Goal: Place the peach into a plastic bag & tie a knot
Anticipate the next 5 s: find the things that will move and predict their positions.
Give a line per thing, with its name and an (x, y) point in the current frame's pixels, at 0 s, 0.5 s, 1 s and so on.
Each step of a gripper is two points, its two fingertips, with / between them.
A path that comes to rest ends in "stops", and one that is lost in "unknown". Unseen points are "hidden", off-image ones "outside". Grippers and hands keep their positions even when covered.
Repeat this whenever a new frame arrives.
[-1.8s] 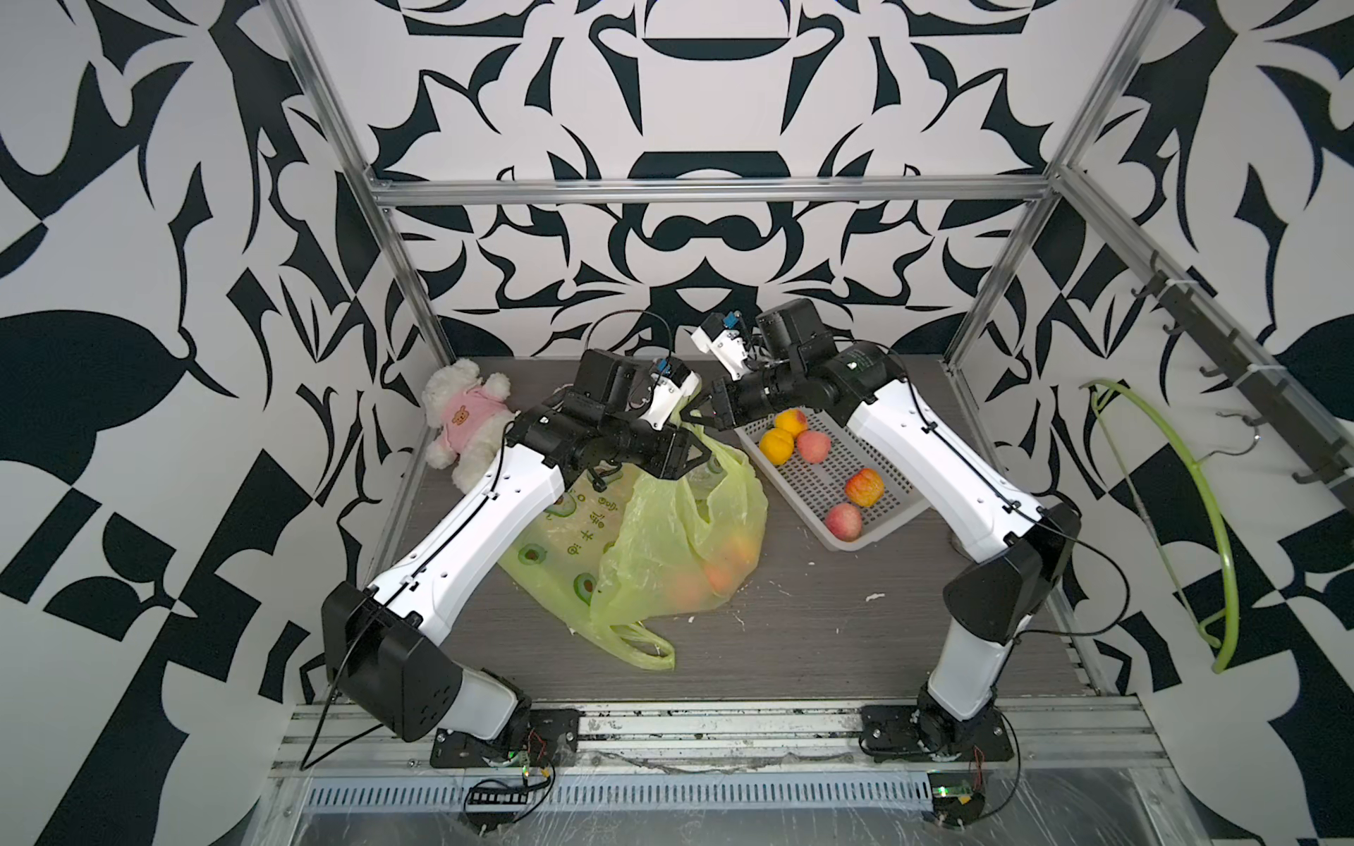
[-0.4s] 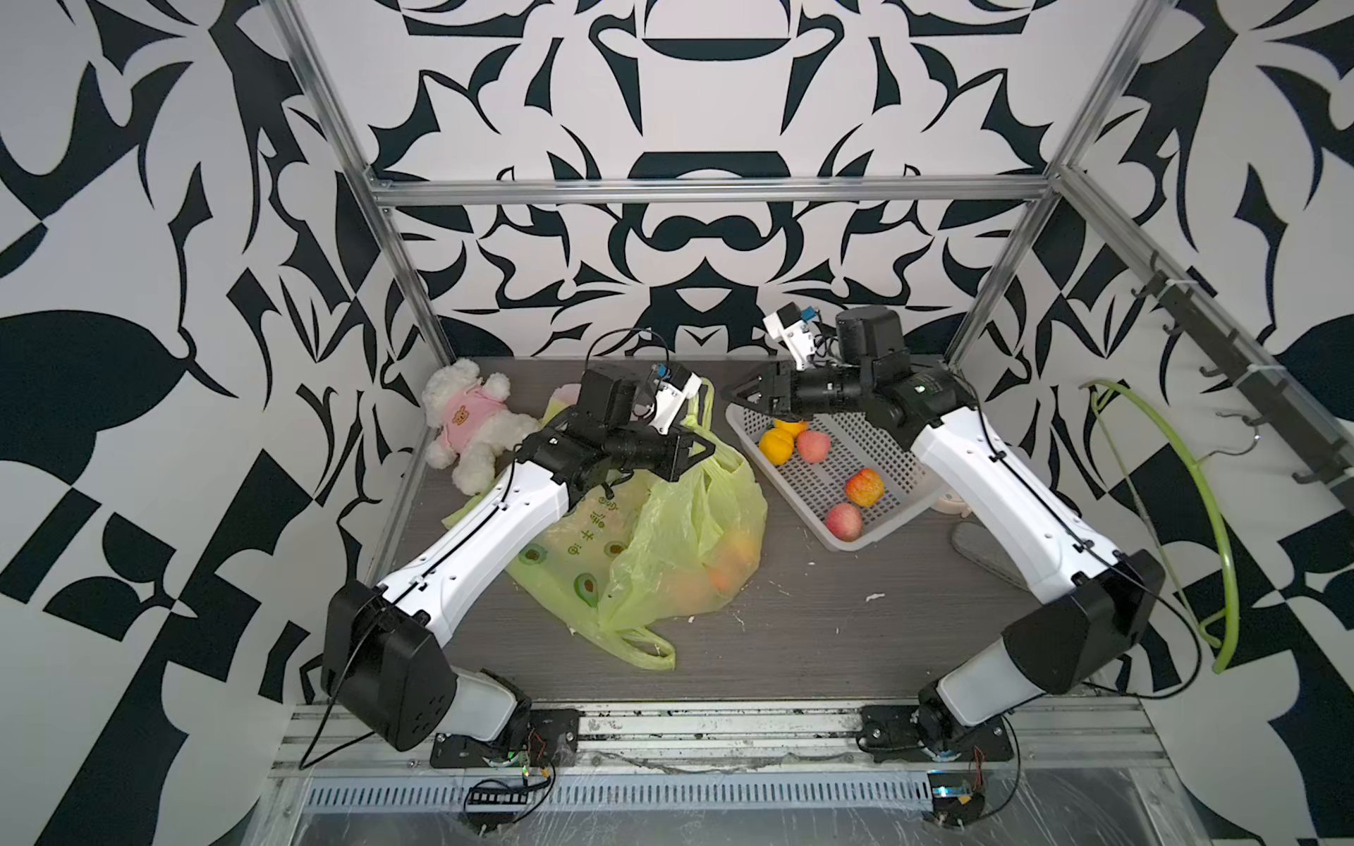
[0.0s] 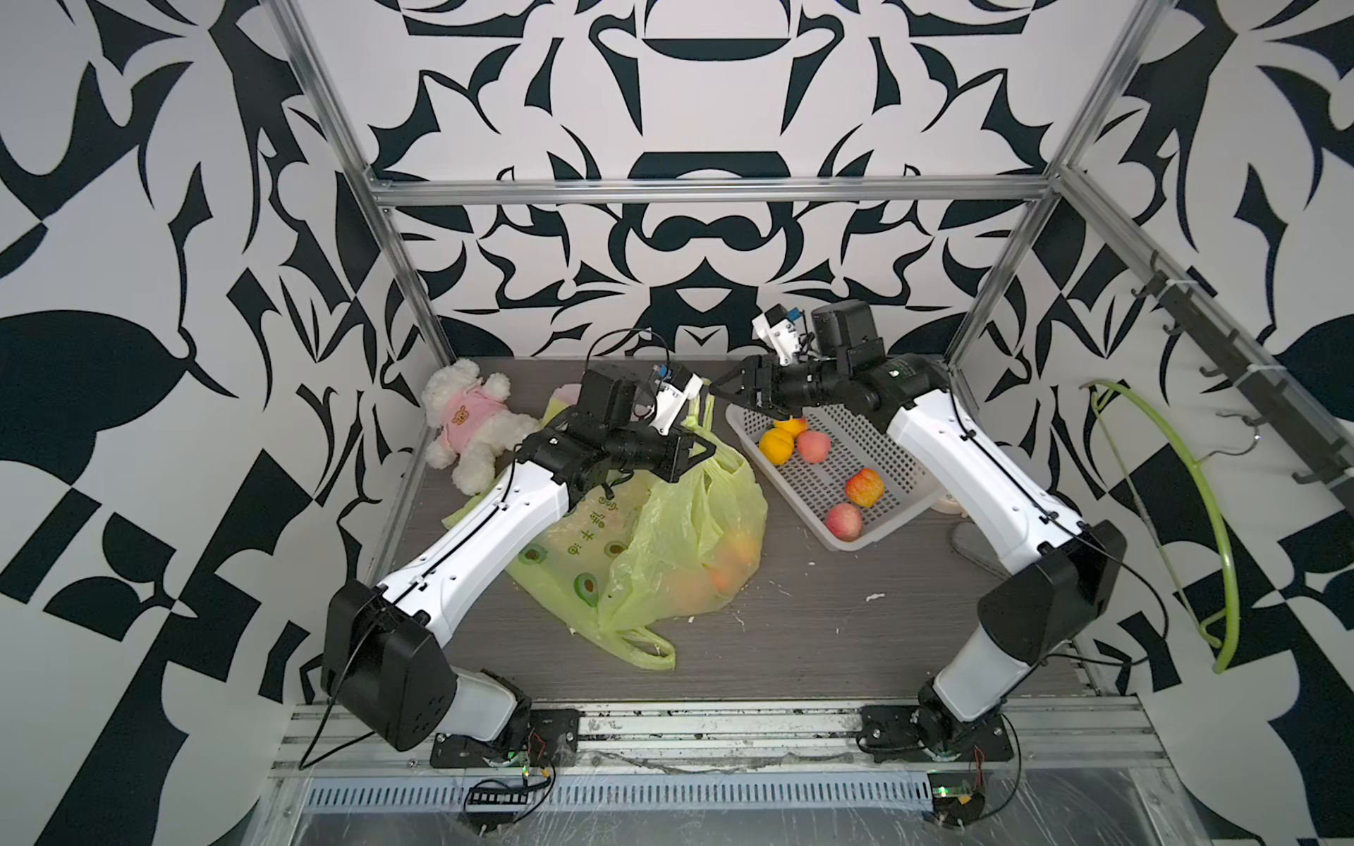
yellow-green plastic bag with peaches: (685, 531) (685, 531) (685, 531) (688, 531) (685, 537) (681, 541) (679, 541) (679, 544) (681, 545) (684, 537) (678, 502)
left gripper: (717, 446)/(715, 453) (717, 448)/(715, 455) (715, 448)/(713, 455) (707, 453)/(704, 459) (683, 450)/(683, 459) (662, 453)/(662, 461) (679, 450)/(679, 461) (677, 450)/(677, 461) (679, 450)/(679, 459) (689, 451)/(688, 460) (705, 445)/(704, 452)
right gripper: (709, 385)/(715, 396) (698, 376)/(704, 393) (700, 385)/(707, 398) (707, 389)/(711, 398) (694, 463)/(696, 472) (662, 465)/(664, 474) (671, 459)/(675, 470) (662, 465)/(666, 474) (662, 472)/(665, 481) (673, 477)/(675, 483) (694, 439)/(698, 447)

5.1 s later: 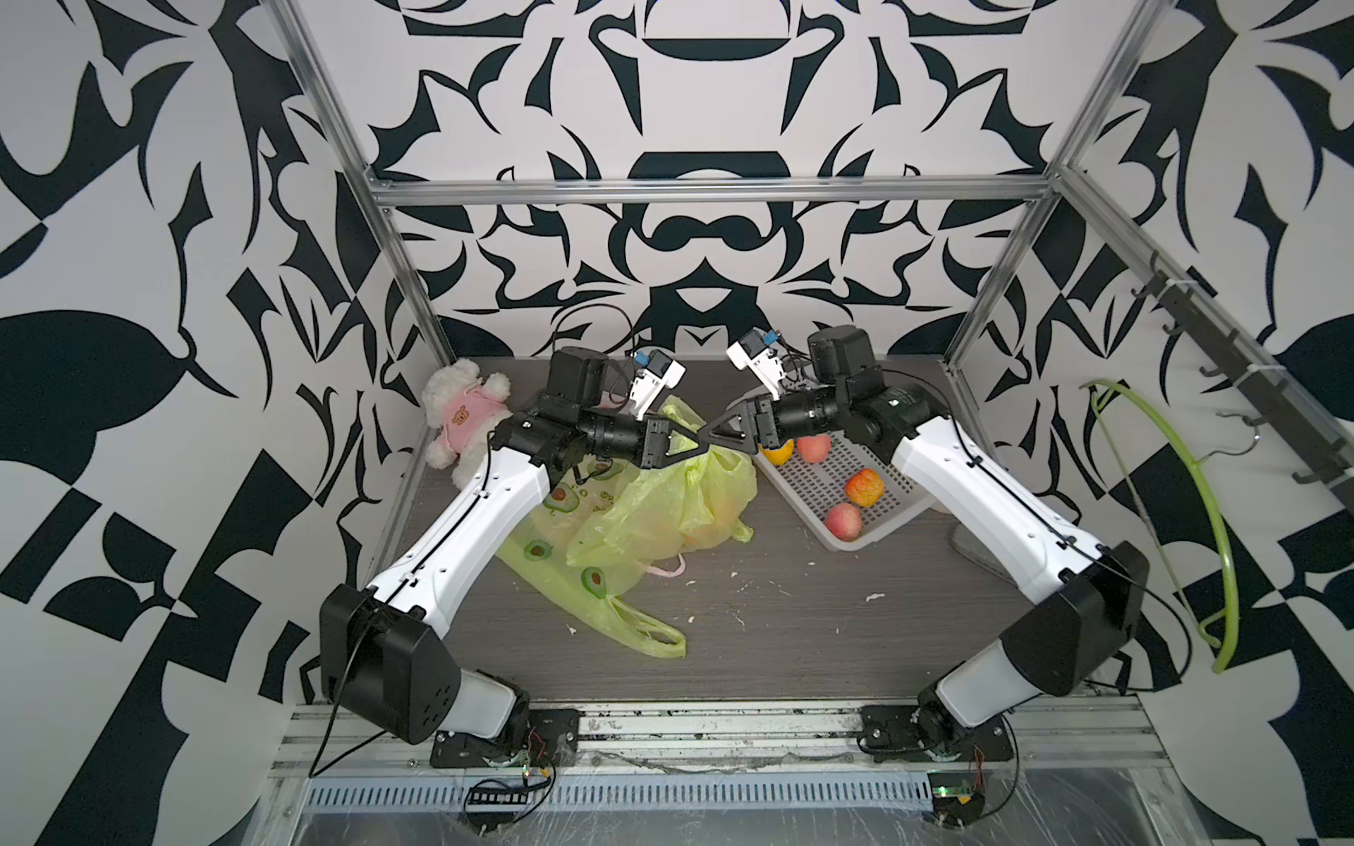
yellow-green plastic bag with peaches: (677, 495) (681, 531) (685, 525) (692, 525) (696, 512) (692, 513) (681, 520) stops
left gripper: (709, 444)/(707, 450) (704, 444)/(704, 453) (708, 450)/(708, 457) (702, 464)/(702, 471) (695, 478)/(694, 484) (685, 478)/(683, 485) (673, 474)/(673, 480) (688, 483)/(686, 489) (698, 493)/(696, 499) (690, 501)/(688, 508) (679, 494)/(677, 501)
right gripper: (698, 431)/(702, 440) (681, 463)/(685, 472) (693, 474)/(696, 482) (696, 468)/(699, 476) (692, 458)/(694, 467) (692, 461)/(694, 470) (696, 472)/(700, 480) (688, 469)/(693, 477) stops

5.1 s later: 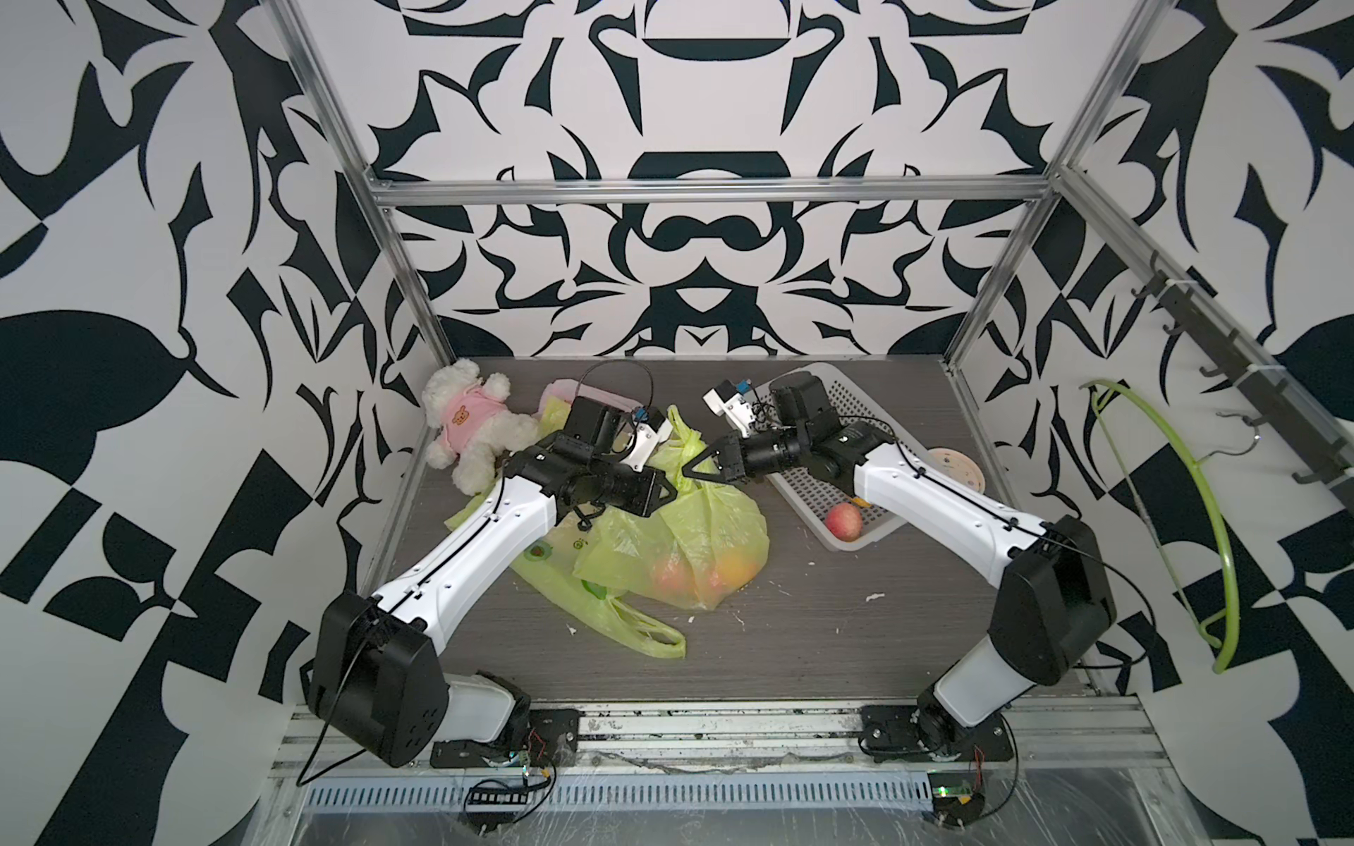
yellow-green plastic bag with peaches: (679, 531) (679, 531) (677, 528) (675, 527) (675, 528) (676, 529) (679, 519) (669, 504) (664, 495) stops
left gripper: (677, 493)/(675, 499) (675, 493)/(673, 499) (673, 491)/(671, 497) (673, 491)/(671, 497) (669, 489)/(667, 496) (678, 494)/(676, 500) (692, 491)/(690, 497) (685, 477)/(682, 495) (677, 473)/(672, 496) (667, 474)/(657, 500) (649, 462)/(636, 488)
right gripper: (681, 467)/(683, 476) (688, 476)/(690, 484) (692, 475)/(694, 484) (692, 474)/(694, 482) (697, 478)/(700, 486) (704, 466)/(707, 475) (700, 436)/(702, 448) (683, 412)/(687, 425) (679, 408)/(683, 421) stops

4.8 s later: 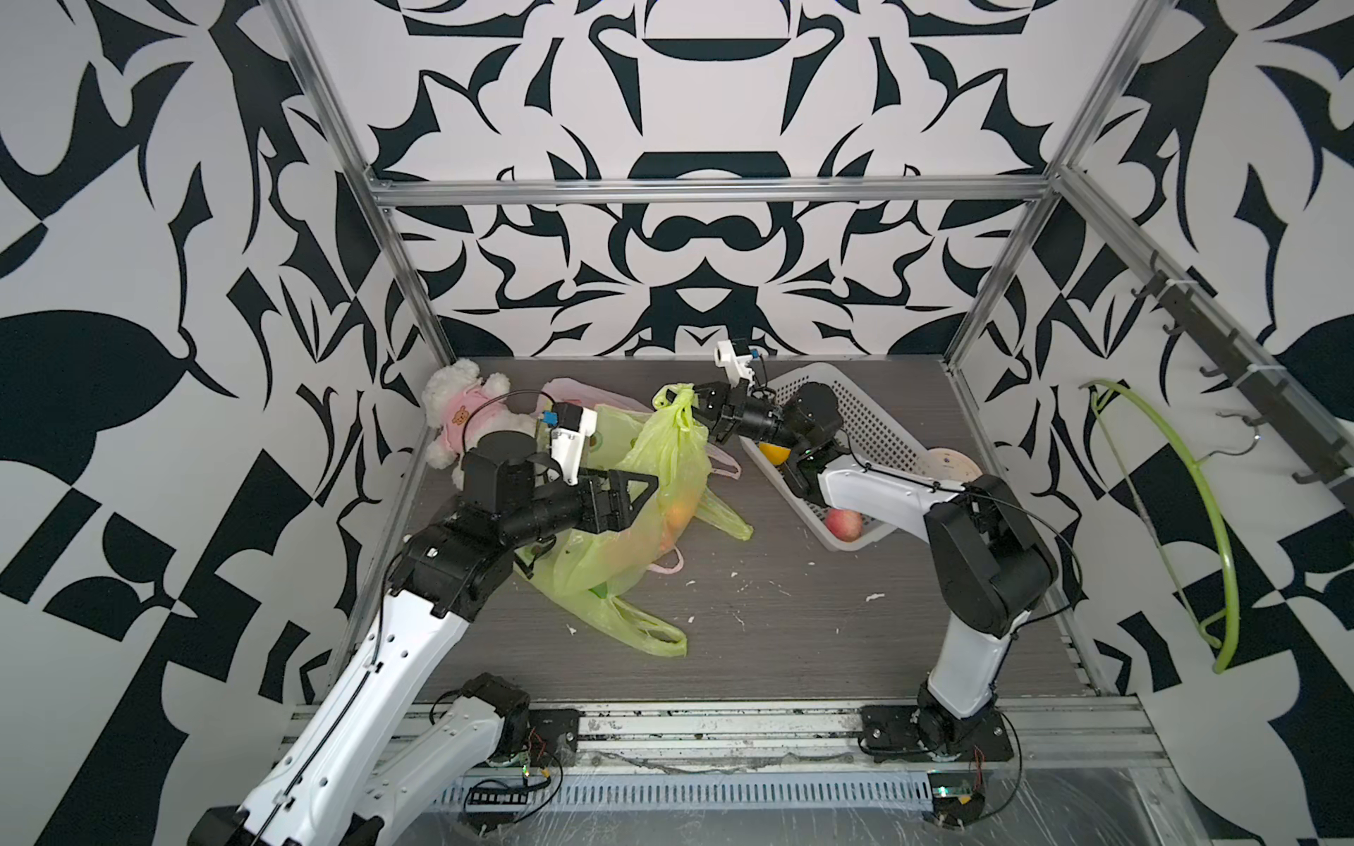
yellow-green plastic bag with peaches: (652, 493) (666, 482) (662, 493) (690, 516) (694, 522) (687, 527) (681, 532) stops
left gripper: (658, 478)/(643, 505) (637, 438)/(624, 461) (645, 444)/(641, 465) (675, 516)/(669, 537) (654, 484)/(645, 510) (664, 490)/(656, 514) (675, 496)/(666, 518) (682, 502)/(674, 522) (678, 505)/(669, 529) (643, 487)/(633, 519) (641, 459)/(631, 481)
right gripper: (685, 396)/(690, 408) (683, 406)/(688, 419) (683, 402)/(688, 415) (685, 440)/(690, 453) (688, 448)/(692, 461) (682, 449)/(686, 462) (676, 450)/(680, 463) stops

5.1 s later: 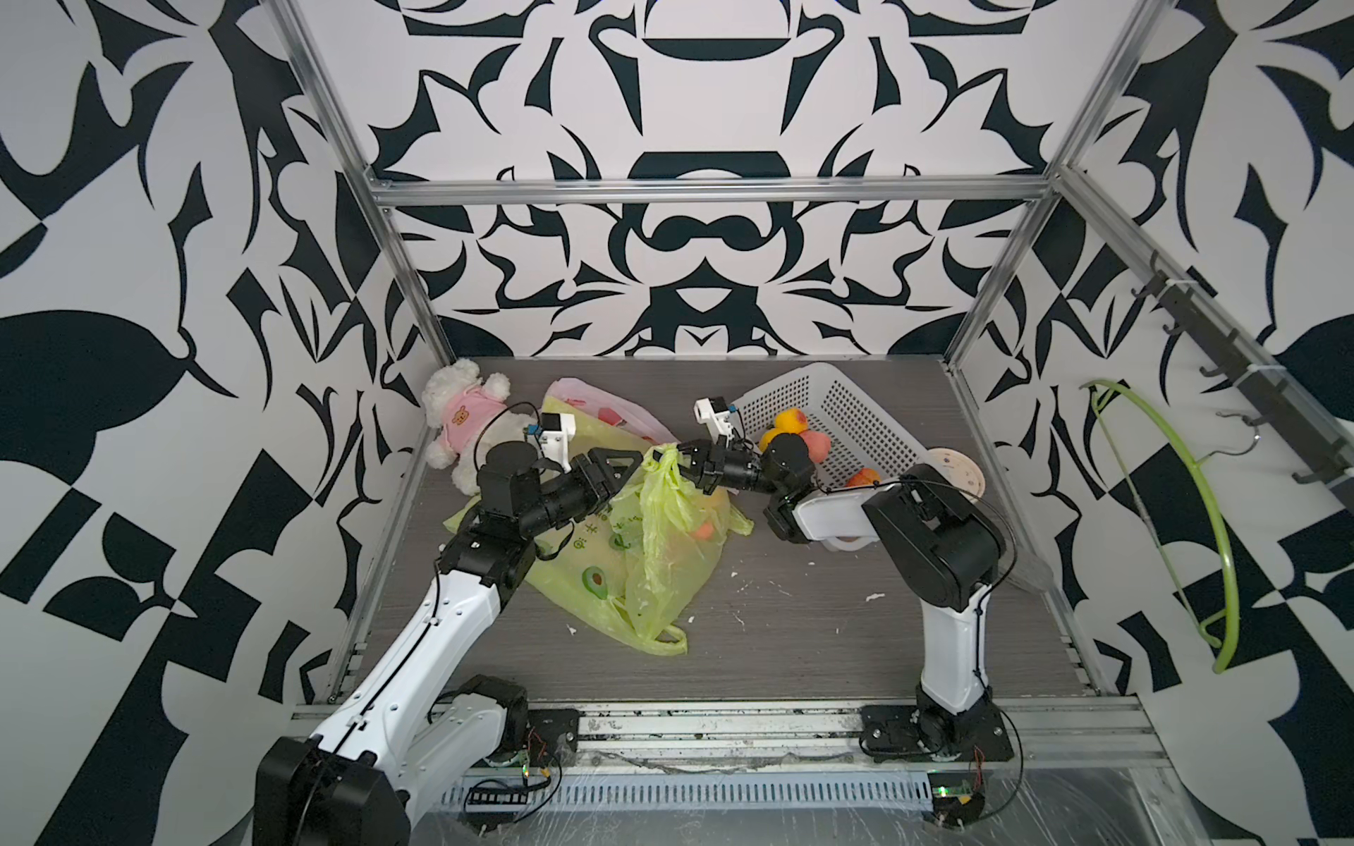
yellow-green plastic bag with peaches: (675, 537) (673, 537) (671, 537) (671, 537) (672, 537) (675, 537) (675, 537) (675, 534) (675, 524) (671, 486) (667, 439)
left gripper: (643, 453)/(633, 472) (647, 450)/(637, 467) (651, 449)/(642, 464) (654, 452)/(644, 465) (649, 456)/(643, 466) (644, 457)/(640, 466) (646, 455)/(642, 463) (646, 446)/(641, 456) (642, 425)/(636, 437) (626, 405)/(621, 417) (607, 384)/(603, 397)
right gripper: (671, 453)/(675, 465) (670, 451)/(674, 464) (668, 450)/(672, 463) (667, 449)/(672, 462) (681, 456)/(685, 467) (689, 480)/(693, 487) (667, 490)/(671, 499) (666, 476)/(670, 485) (686, 483)/(690, 491) (707, 463)/(712, 471) (729, 435)/(735, 444)

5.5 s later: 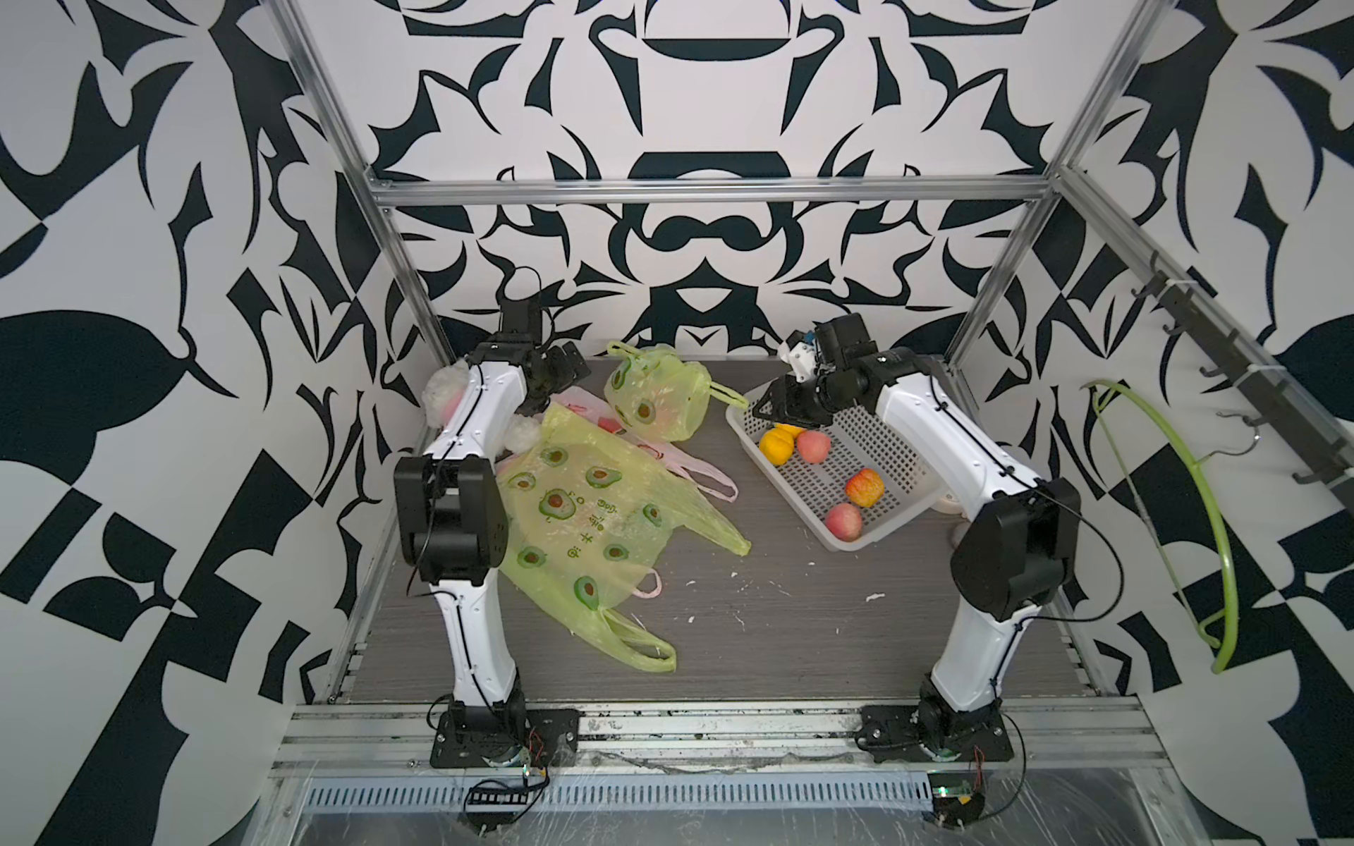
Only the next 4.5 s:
green avocado-print plastic bag: (595, 527) (592, 527) (592, 527) (595, 525) (614, 518) (634, 512) (652, 505) (665, 494) (681, 496) (669, 505)
left gripper: (588, 364)/(586, 376) (669, 525)/(641, 522) (675, 550)/(645, 544) (669, 563)/(626, 554) (678, 527)/(649, 525) (687, 492)/(672, 495) (693, 461)/(689, 470) (685, 454)/(680, 463) (658, 452)/(654, 461) (664, 450)/(660, 459)
right gripper: (751, 408)/(757, 417) (779, 446)/(783, 457) (789, 470)/(793, 478) (789, 470)/(793, 478) (757, 478)/(762, 486) (726, 486)/(730, 495) (702, 492)/(706, 500) (717, 486)/(721, 495) (769, 477)/(775, 487) (804, 448)/(810, 463)

